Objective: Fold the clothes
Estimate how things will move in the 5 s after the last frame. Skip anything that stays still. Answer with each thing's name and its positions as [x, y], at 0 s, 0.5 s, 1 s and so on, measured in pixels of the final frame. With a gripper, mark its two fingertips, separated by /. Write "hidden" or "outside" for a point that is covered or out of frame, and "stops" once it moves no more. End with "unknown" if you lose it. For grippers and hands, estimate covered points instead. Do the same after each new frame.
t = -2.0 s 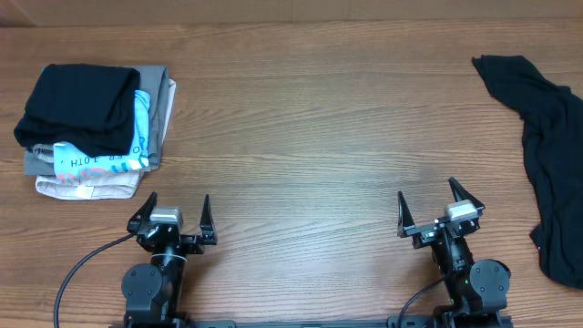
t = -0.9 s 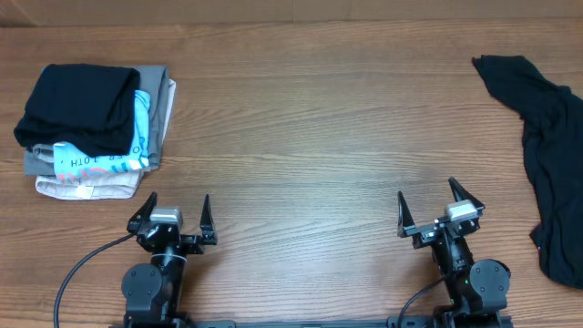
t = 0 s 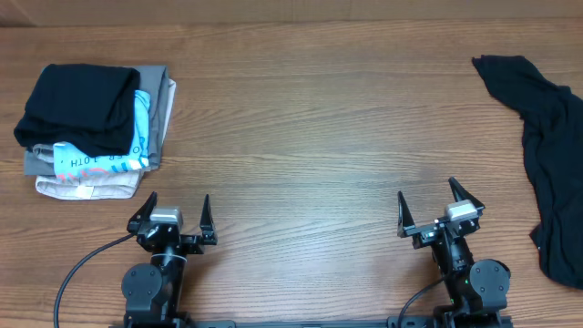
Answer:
robot's right gripper: [401, 193]/[450, 180] [401, 193]/[450, 180] [401, 193]/[450, 180] [405, 189]/[456, 176] [450, 183]/[504, 176] [459, 111]/[515, 116] [455, 93]/[505, 106] [497, 111]/[525, 123] [549, 106]/[578, 124] [534, 147]/[544, 155] [539, 209]/[539, 209]

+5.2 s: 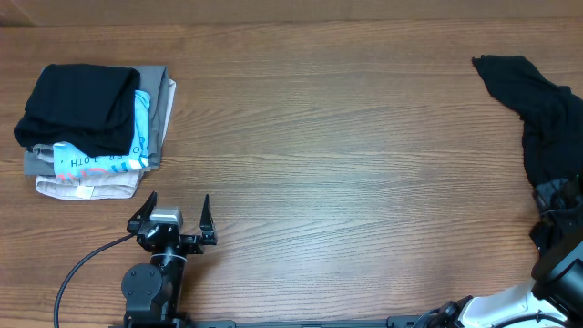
black t-shirt: [554, 153] [554, 153] [554, 153] [554, 153] [548, 153] [517, 146] [506, 147] [501, 150] [492, 152] [472, 146] [454, 141]
robot's right gripper: [544, 219]/[544, 219] [552, 228]/[552, 228] [548, 238]/[548, 238] [542, 240]/[542, 240] [499, 205]/[499, 205] [346, 155]/[346, 155] [338, 145]/[338, 145] [449, 150]/[449, 150] [421, 169]/[421, 169] [331, 125]/[331, 125] [382, 85]/[395, 94]

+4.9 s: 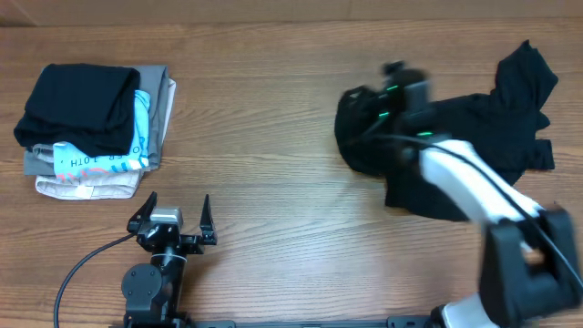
black t-shirt: [455, 141] [453, 141] [453, 141] [453, 141] [452, 141] [443, 137] [412, 132] [359, 128] stops
robot's right gripper: [351, 93]/[361, 99] [483, 128]/[504, 153] [500, 148]/[520, 176] [449, 166]/[471, 185] [428, 175]/[442, 184] [429, 177]/[429, 177] [359, 154]/[359, 154] [295, 131]/[318, 138] [432, 100]/[467, 125] [485, 133]/[516, 168] [484, 133]/[516, 168]

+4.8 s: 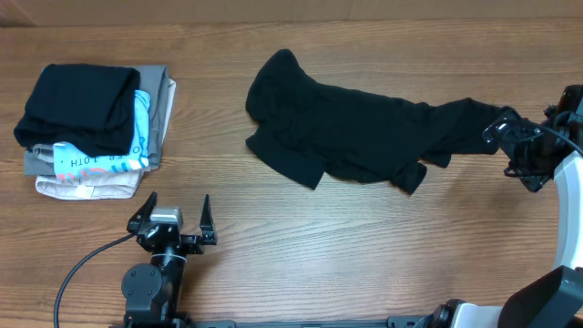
robot's left gripper: [157, 194]/[206, 196] [157, 194]/[206, 196] [157, 194]/[206, 196] [157, 194]/[206, 196] [157, 194]/[206, 196] [164, 189]/[213, 194] [198, 160]/[246, 181] [326, 126]/[360, 154] [362, 141]/[389, 160] [375, 162]/[377, 163] [350, 174]/[355, 176]
robot's right gripper: [484, 133]/[516, 168] [484, 133]/[516, 168] [485, 133]/[516, 168] [481, 134]/[511, 167] [483, 145]/[493, 157] [478, 150]/[485, 157] [469, 134]/[495, 164] [471, 145]/[485, 160] [464, 135]/[492, 168] stops

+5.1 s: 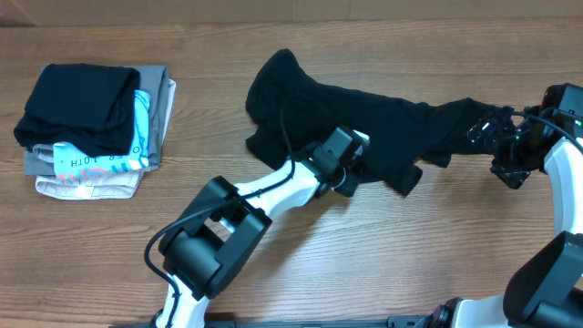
black t-shirt: [356, 129] [339, 122] [316, 120] [310, 119] stops
robot's left gripper: [345, 173]/[348, 174] [283, 153]/[283, 153] [241, 135]/[248, 135] [282, 168]/[310, 173] [272, 186]/[306, 191] [275, 176]/[303, 179] [284, 182]/[284, 182] [270, 148]/[273, 149] [265, 168]/[269, 169] [278, 189]/[285, 192] [275, 202]/[284, 206]

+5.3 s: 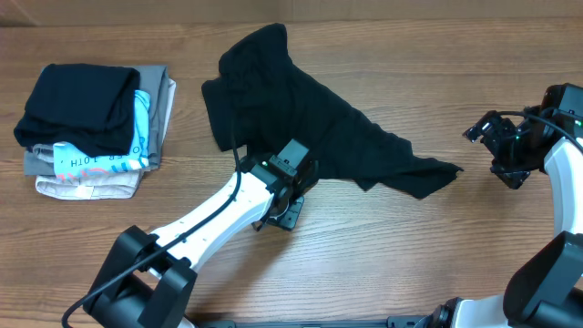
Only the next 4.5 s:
robot's left gripper: [266, 212]/[288, 218] [271, 218]/[291, 221] [272, 199]/[272, 199] [273, 144]/[273, 144] [262, 139]/[263, 139] [254, 109]/[264, 109] [266, 134]/[277, 133] [274, 142]/[287, 140] [278, 142]/[280, 142] [292, 123]/[293, 122]

